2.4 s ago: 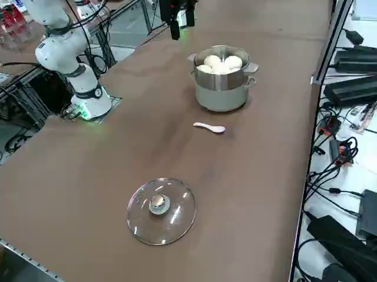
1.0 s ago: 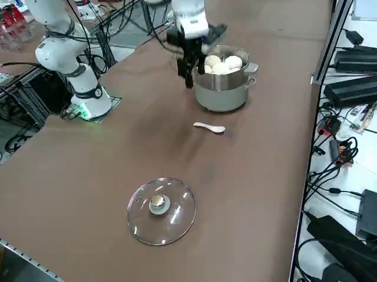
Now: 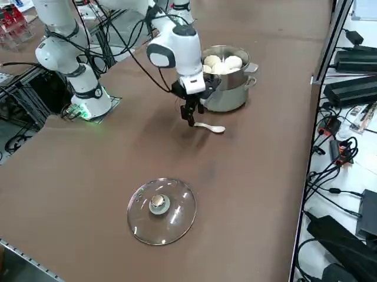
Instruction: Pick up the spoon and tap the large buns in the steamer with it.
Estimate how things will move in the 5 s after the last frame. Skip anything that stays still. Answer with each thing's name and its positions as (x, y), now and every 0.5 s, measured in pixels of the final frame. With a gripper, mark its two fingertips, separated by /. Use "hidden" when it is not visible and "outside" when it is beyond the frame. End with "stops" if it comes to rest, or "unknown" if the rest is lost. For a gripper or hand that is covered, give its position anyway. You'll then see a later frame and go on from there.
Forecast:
gripper: (191, 125)/(202, 113) (193, 131)/(203, 118) (196, 131)/(205, 119) (200, 130)/(208, 118) (200, 131)/(207, 121) (199, 133)/(207, 122) (199, 133)/(207, 124) (201, 133)/(207, 124) (202, 133)/(208, 125) (203, 132)/(207, 126) (204, 130)/(207, 127)

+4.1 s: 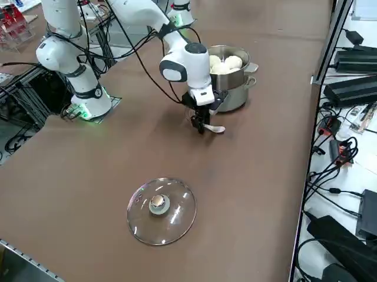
white spoon: (210, 127) (210, 127) (210, 127) (210, 127) (210, 126) (210, 125) (211, 100) (211, 75) (213, 58) (215, 52) (216, 57)
gripper: (202, 133)/(207, 125) (203, 132)/(207, 126) (204, 130)/(207, 127) (205, 130)/(207, 127) (204, 129)/(206, 127) (204, 126)/(206, 123) (201, 109)/(203, 106) (199, 77)/(201, 75) (207, 56)/(209, 54) (207, 53)/(209, 52) (207, 62)/(209, 60)

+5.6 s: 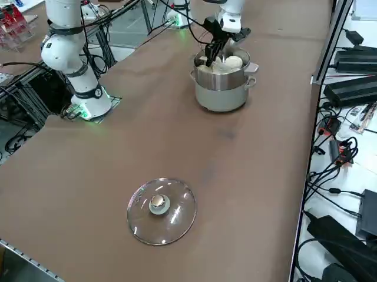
white spoon: (217, 63) (217, 61) (217, 59) (217, 57) (216, 62) (216, 64) (216, 58) (216, 52) (216, 53) (215, 55) (212, 66)
gripper: (209, 65)/(211, 63) (210, 55)/(212, 54) (212, 53)/(214, 51) (211, 59)/(212, 57) (209, 66)/(210, 64) (208, 68)/(209, 66) (207, 61)/(208, 59) (208, 54)/(209, 52) (208, 55)/(209, 53) (207, 57)/(209, 55) (202, 63)/(204, 62)

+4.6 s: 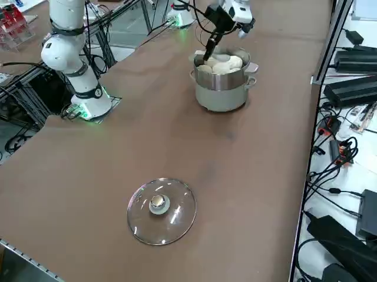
white spoon: (214, 56) (211, 70) (207, 83) (204, 97) (202, 108) (200, 118) (199, 122) (197, 126) (197, 128) stops
gripper: (206, 58)/(207, 56) (201, 65)/(202, 64) (195, 80)/(197, 78) (195, 98)/(197, 97) (195, 111)/(197, 110) (193, 120)/(195, 118) (191, 125)/(192, 123) (190, 128)/(192, 126) (190, 129)/(191, 128) (190, 130)/(192, 127) (190, 131)/(197, 122)

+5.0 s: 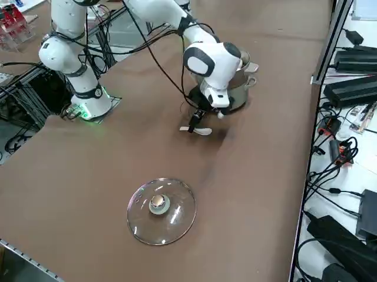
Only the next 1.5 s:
gripper: (190, 131)/(197, 122) (196, 117)/(204, 105) (204, 92)/(213, 79) (202, 63)/(213, 49)

